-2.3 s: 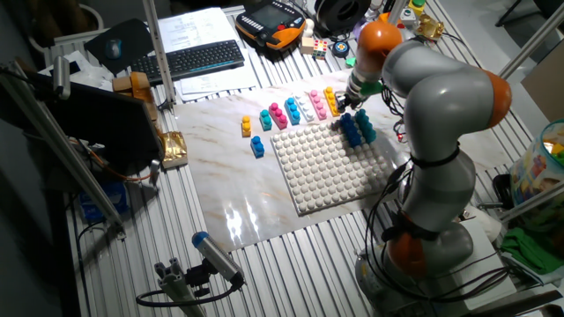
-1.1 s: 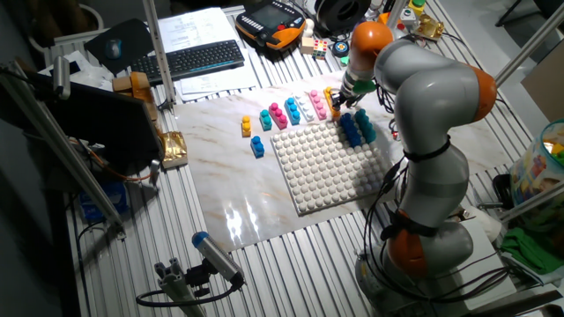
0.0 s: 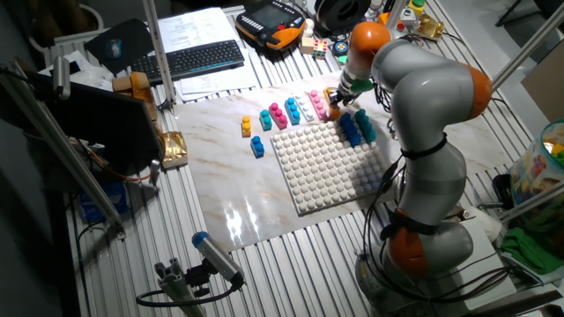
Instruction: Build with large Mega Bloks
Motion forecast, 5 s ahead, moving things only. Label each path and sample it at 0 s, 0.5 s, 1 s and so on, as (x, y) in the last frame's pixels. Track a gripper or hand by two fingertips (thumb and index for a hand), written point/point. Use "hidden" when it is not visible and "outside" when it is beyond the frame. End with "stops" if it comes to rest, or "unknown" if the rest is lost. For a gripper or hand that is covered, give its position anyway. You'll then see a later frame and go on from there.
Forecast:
long yellow block: (331, 101) (331, 101) (331, 101) (331, 101) (331, 101) (331, 101) (331, 102) (331, 106) (332, 114) (332, 115) (333, 122)
robot gripper: (330, 106)/(340, 103) (329, 105)/(339, 103) (328, 105)/(338, 102) (327, 105)/(337, 102) (327, 105)/(336, 102) (327, 105)/(336, 102) (327, 105)/(336, 102) (327, 109)/(336, 106) (328, 115)/(337, 113) (328, 117)/(337, 114) (329, 124)/(337, 122)

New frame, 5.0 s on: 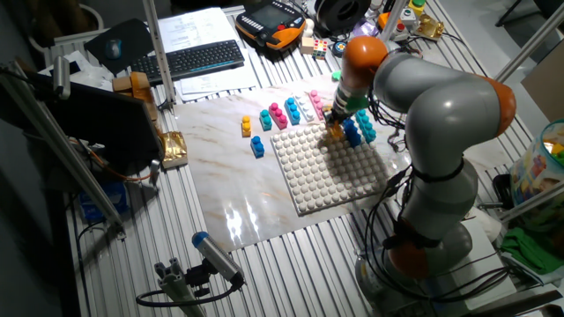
long yellow block: (333, 122) (336, 128) (337, 132) stops
robot gripper: (329, 124)/(337, 122) (331, 131)/(340, 128) (333, 136)/(342, 133) stops

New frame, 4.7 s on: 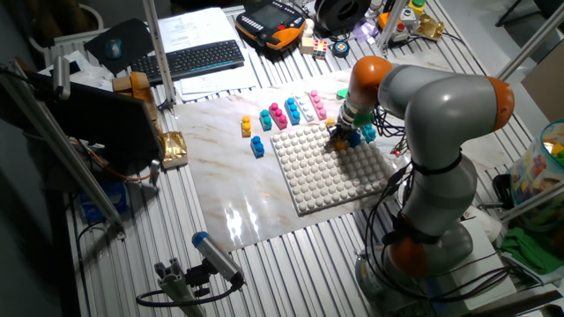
robot gripper: (331, 138)/(343, 135) (330, 135)/(342, 132) (329, 132)/(341, 129) (327, 126)/(338, 123) (322, 117)/(333, 115) (320, 113)/(331, 110) (318, 111)/(329, 108) (317, 108)/(328, 105) (316, 106)/(326, 104) stops

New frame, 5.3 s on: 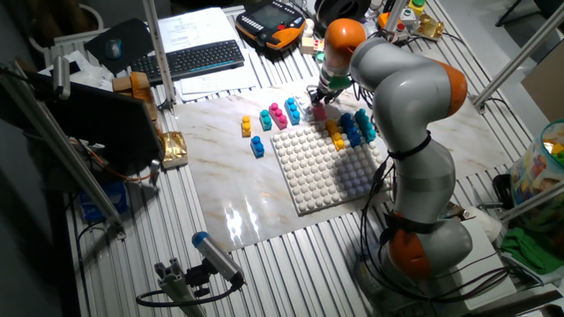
long light pink block: (318, 105) (318, 105) (318, 105) (318, 104) (318, 100) (319, 109) (319, 112) (319, 118) (319, 127) (320, 136) (320, 138)
robot gripper: (312, 104)/(323, 101) (313, 105)/(323, 102) (313, 106)/(323, 103) (314, 106)/(323, 103) (314, 103)/(323, 100) (314, 111)/(323, 109) (315, 115)/(323, 112) (315, 121)/(323, 118) (315, 129)/(323, 127) (316, 138)/(324, 135) (315, 140)/(324, 137)

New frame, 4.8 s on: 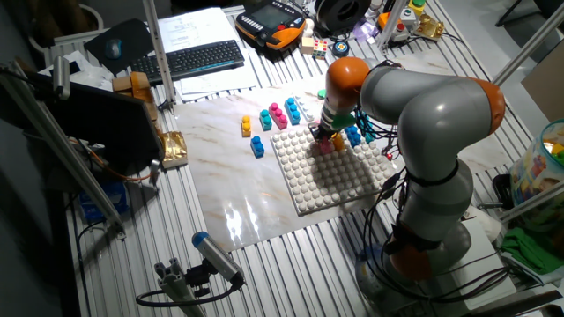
robot gripper: (316, 139)/(324, 137) (315, 141)/(323, 138) (315, 141)/(323, 138) (315, 141)/(324, 138) (315, 141)/(324, 139) (316, 142)/(324, 139) (316, 142)/(324, 139) (315, 142)/(325, 139) (313, 142)/(325, 138) (315, 137)/(327, 134) (319, 130)/(331, 127)

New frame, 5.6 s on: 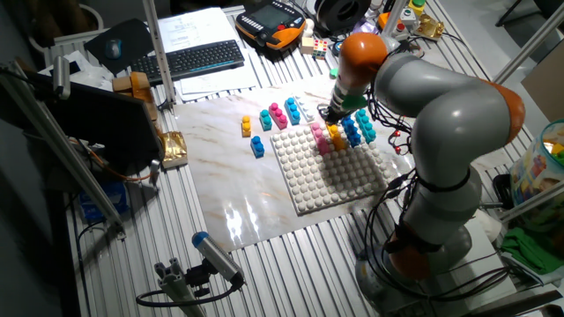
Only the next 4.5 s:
human hand: outside (204, 8)/(200, 14) (201, 33)/(199, 42) (219, 36)/(217, 47) (226, 37)/(224, 49) stops

